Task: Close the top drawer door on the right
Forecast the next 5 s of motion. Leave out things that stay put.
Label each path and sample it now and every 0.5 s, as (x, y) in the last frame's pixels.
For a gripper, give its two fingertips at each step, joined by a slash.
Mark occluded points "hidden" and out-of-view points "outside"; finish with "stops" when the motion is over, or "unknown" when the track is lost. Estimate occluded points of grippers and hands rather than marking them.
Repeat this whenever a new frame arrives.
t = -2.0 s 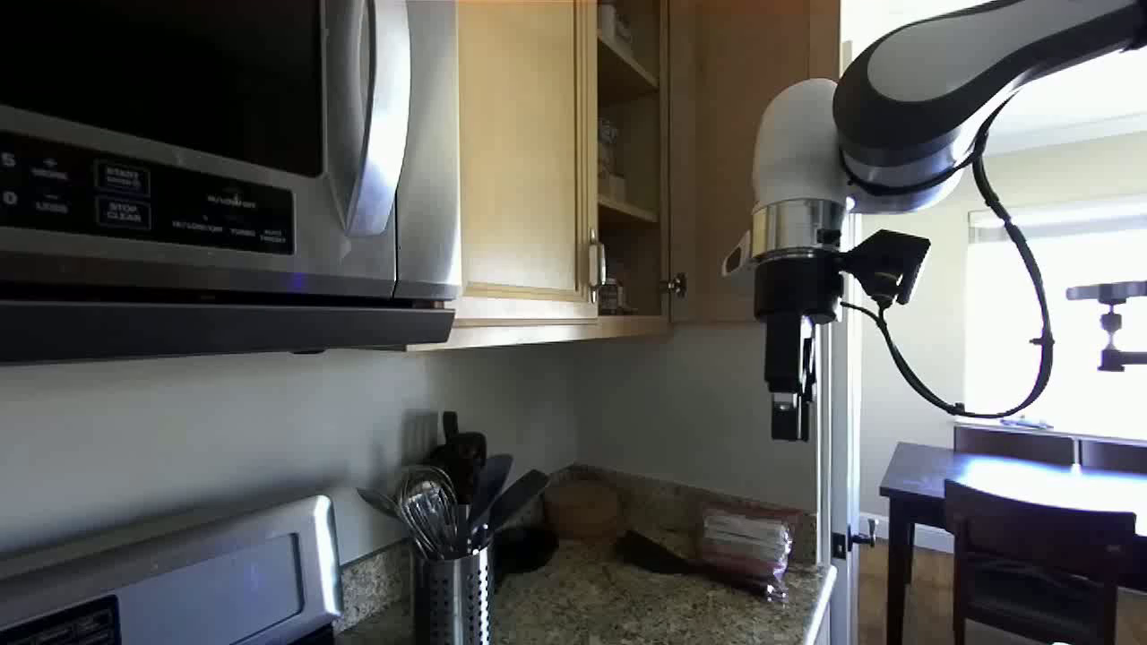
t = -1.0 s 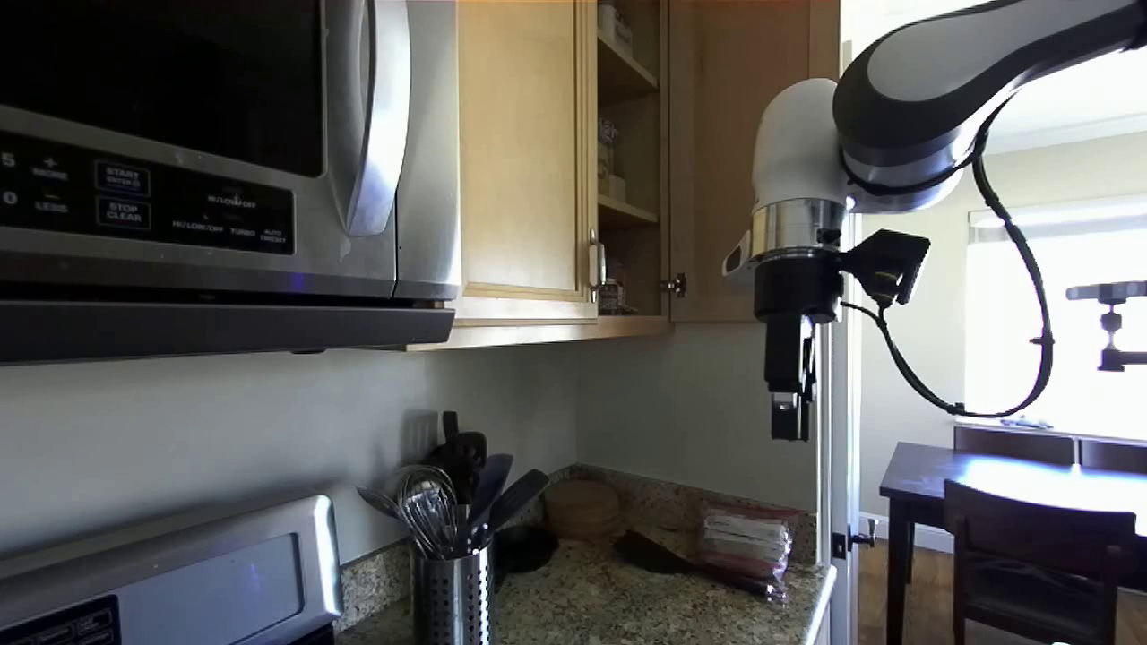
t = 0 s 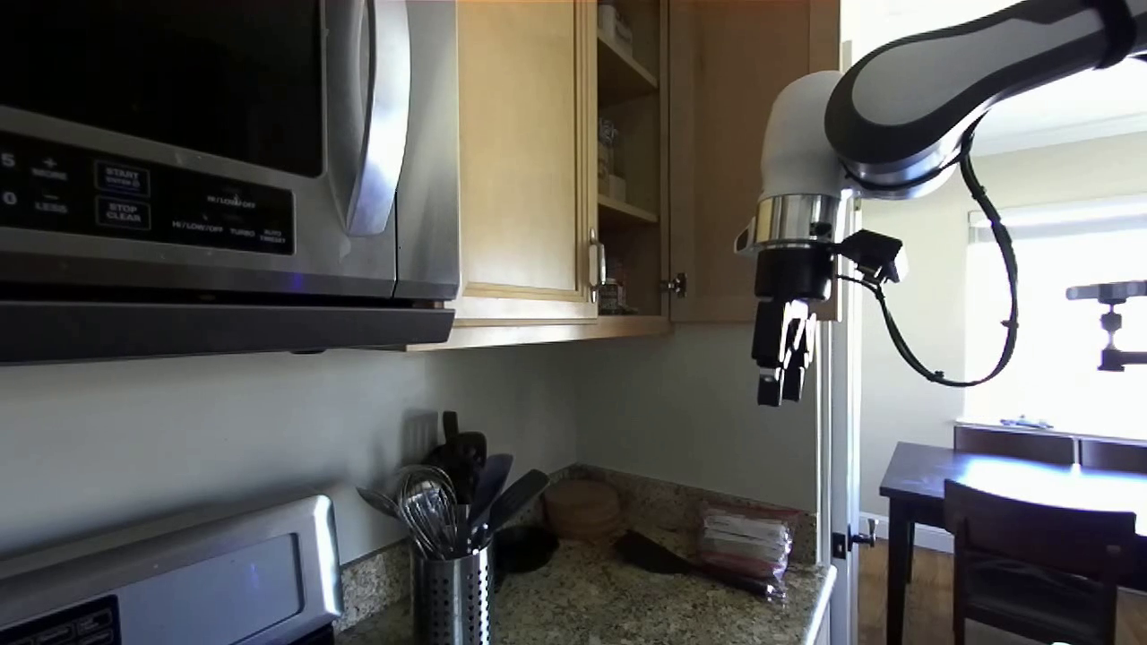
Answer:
gripper: (785, 399)/(765, 404) (785, 377)/(762, 384) (783, 376)/(759, 383) (782, 350)/(755, 363) (821, 324)/(791, 341) (840, 319)/(805, 336) (849, 313)/(813, 329) (865, 302)/(826, 315) (876, 294)/(835, 306) (863, 308)/(823, 312) (860, 286)/(823, 286)

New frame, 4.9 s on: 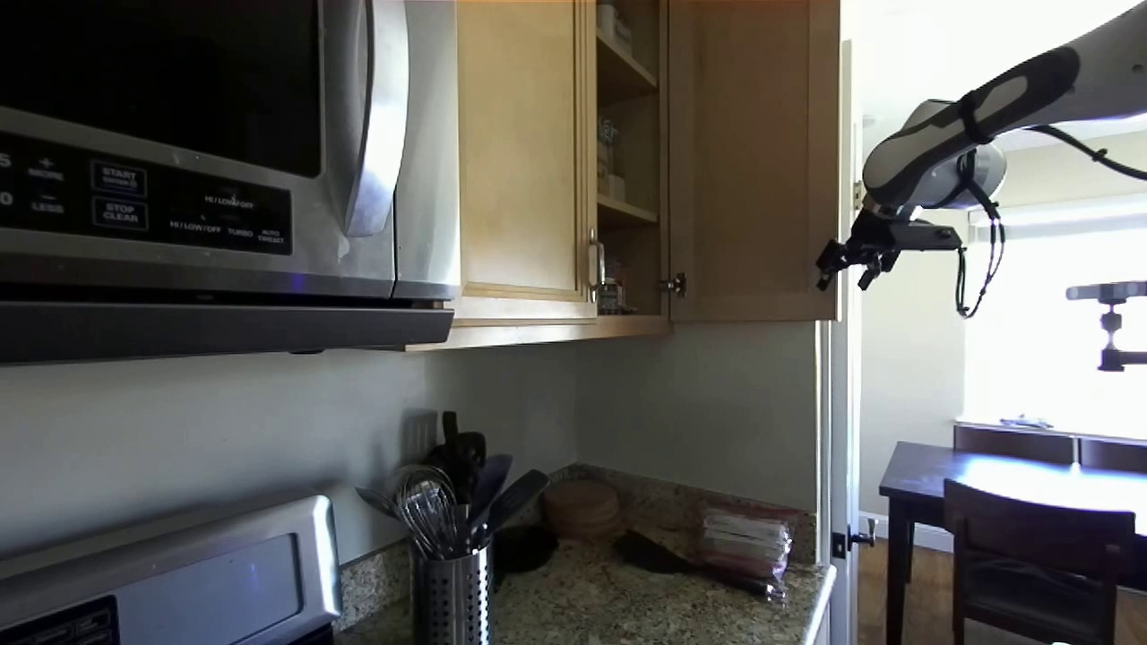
wooden cabinet door: (754, 159) (754, 159) (754, 159) (751, 159) (731, 159) (722, 159) (724, 159) (730, 159) (735, 159) (739, 159) (724, 159)
gripper: (858, 288)/(821, 289) (851, 288)/(817, 283) (831, 292)/(800, 283) (823, 298)/(798, 288) (786, 300)/(773, 286) (778, 304)/(772, 288) (800, 318)/(788, 307) (798, 313)/(785, 303) (825, 309)/(813, 304) (801, 294)/(788, 282) (769, 291)/(762, 282)

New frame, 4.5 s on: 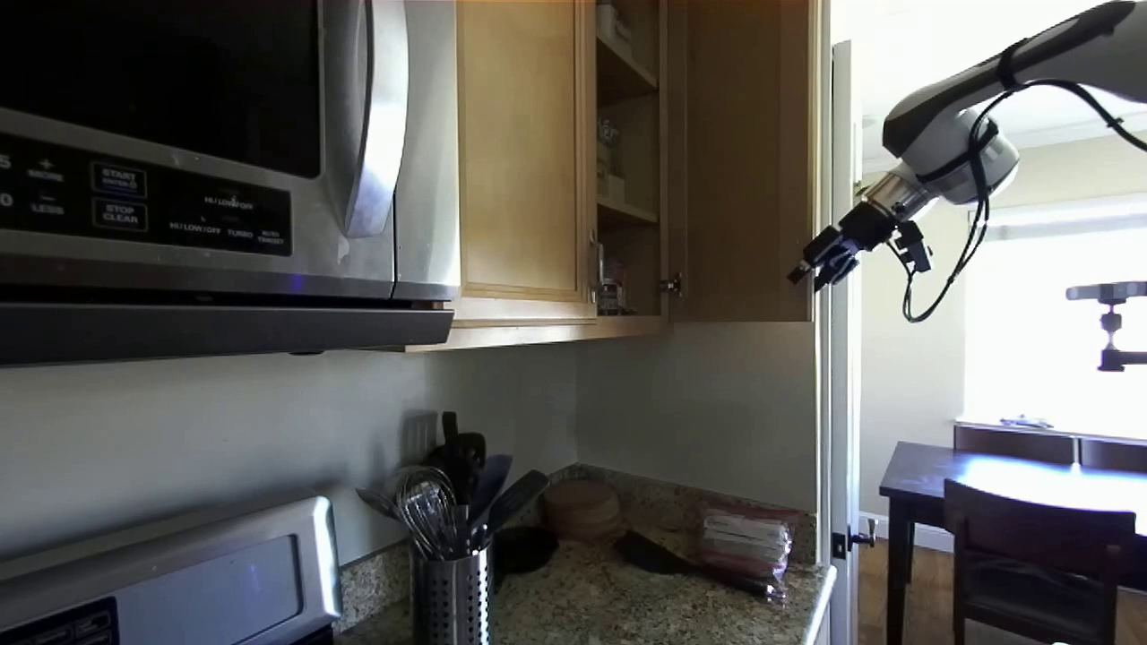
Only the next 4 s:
wooden cabinet door: (740, 159) (725, 159) (709, 159) (695, 160) (684, 160) (673, 161) (666, 161) (661, 161) (655, 161)
gripper: (804, 295)/(790, 283) (770, 291)/(763, 282) (758, 290)/(751, 278) (739, 264)/(736, 246) (761, 278)/(759, 270) (813, 344)/(807, 355) (851, 371)/(847, 393) (865, 376)/(864, 395) (862, 373)/(861, 388)

